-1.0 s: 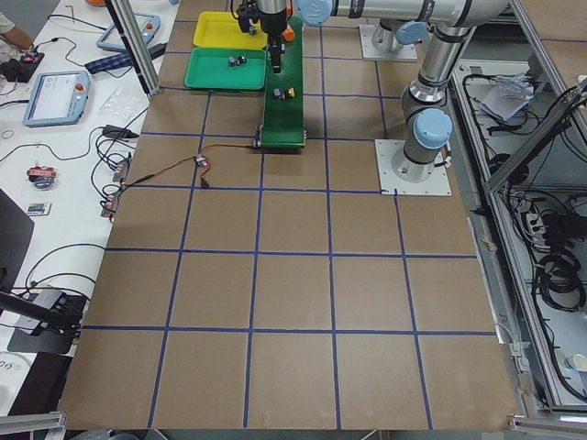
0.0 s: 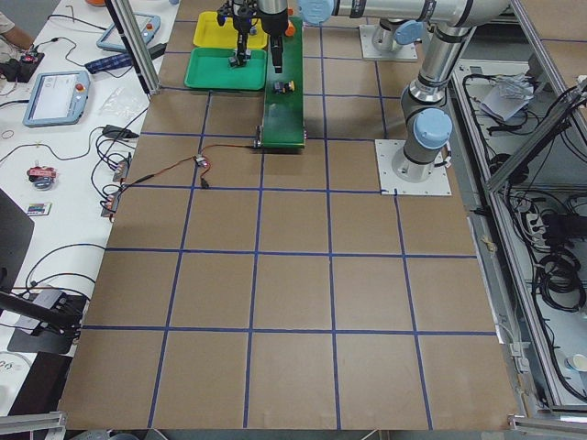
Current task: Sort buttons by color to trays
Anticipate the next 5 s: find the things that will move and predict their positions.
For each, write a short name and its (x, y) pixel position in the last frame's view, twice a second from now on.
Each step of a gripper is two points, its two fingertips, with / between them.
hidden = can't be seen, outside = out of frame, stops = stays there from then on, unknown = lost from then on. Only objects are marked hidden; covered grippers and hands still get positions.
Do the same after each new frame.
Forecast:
yellow push button: (284, 87) (284, 84) (284, 80) (284, 77) (284, 75) (284, 71) (284, 68) (284, 65) (284, 60) (283, 56) (266, 50)
orange cylinder: (288, 27) (288, 25) (288, 23) (288, 20) (288, 18) (288, 15) (288, 12) stops
robot's right gripper: (244, 58)/(245, 52) (248, 48)/(251, 36) (280, 30)/(283, 18) (287, 30)/(291, 18) (286, 28)/(289, 15) (284, 27)/(288, 14) (279, 38)/(282, 26) (278, 58)/(280, 48) (282, 67)/(284, 56) (284, 62)/(283, 56) (264, 38)/(264, 33)

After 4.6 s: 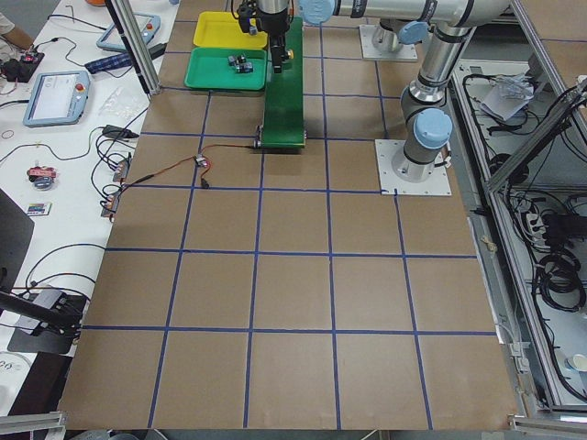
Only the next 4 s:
yellow push button: (283, 55) (264, 49) (244, 43) (235, 40) stops
orange cylinder: (286, 10) (286, 10) (286, 10) hidden hidden hidden hidden hidden (274, 9)
robot's left gripper: (278, 73)/(277, 54) (276, 71)/(275, 52) (276, 70)/(276, 51) (277, 70)/(276, 51) (279, 66)/(278, 47) (282, 64)/(280, 45) (281, 66)/(280, 47) (287, 62)/(285, 43) (286, 60)/(284, 41)
robot's right gripper: (283, 61)/(283, 55) (261, 35)/(261, 29) (240, 28)/(240, 22) (237, 29)/(239, 16) (258, 10)/outside outside outside outside outside

